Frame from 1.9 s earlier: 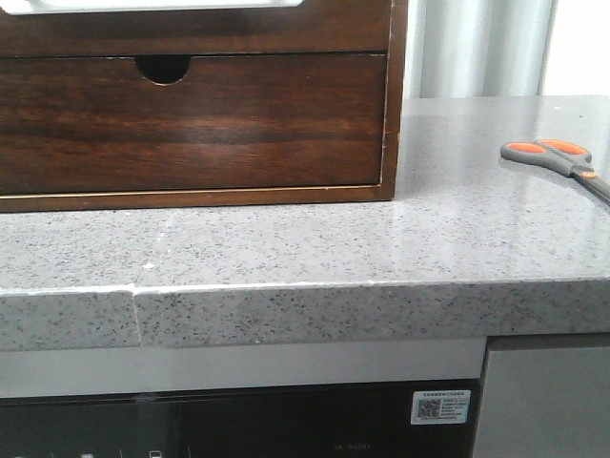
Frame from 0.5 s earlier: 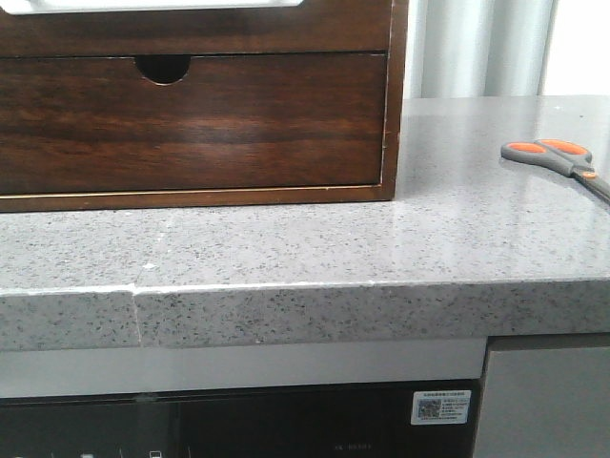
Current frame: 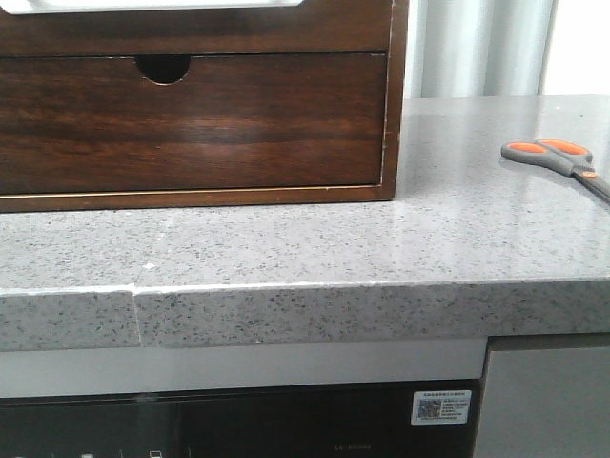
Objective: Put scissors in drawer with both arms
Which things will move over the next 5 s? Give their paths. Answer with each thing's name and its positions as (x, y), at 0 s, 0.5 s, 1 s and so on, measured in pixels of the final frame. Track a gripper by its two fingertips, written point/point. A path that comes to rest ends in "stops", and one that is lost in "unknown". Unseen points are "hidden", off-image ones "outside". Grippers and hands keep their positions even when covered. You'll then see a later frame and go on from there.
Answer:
left gripper: outside outside outside outside outside outside outside outside outside (77, 18)/(60, 0) (96, 15)/(85, 0)

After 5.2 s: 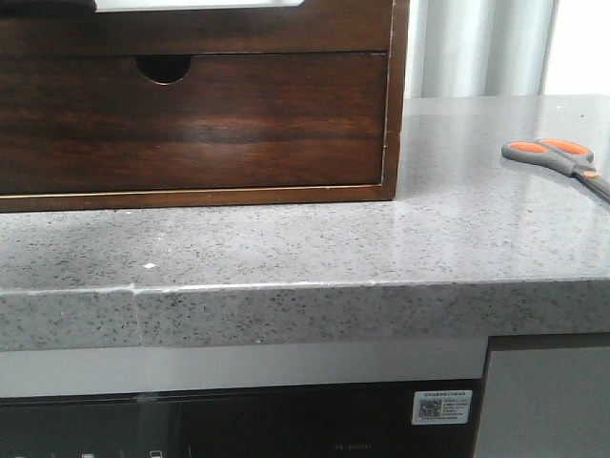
wooden drawer with white handle: (191, 21) (192, 23) (196, 27) (200, 30) stops
left gripper: (94, 8)/(88, 0) (75, 8)/(71, 0) (38, 10)/(32, 0) outside outside outside outside outside outside outside outside
right gripper: outside outside outside outside outside (606, 95)/(608, 95) (552, 124)/(602, 124) (552, 147)/(607, 143) (549, 169)/(606, 165) (541, 172)/(594, 169) (559, 173)/(593, 169)

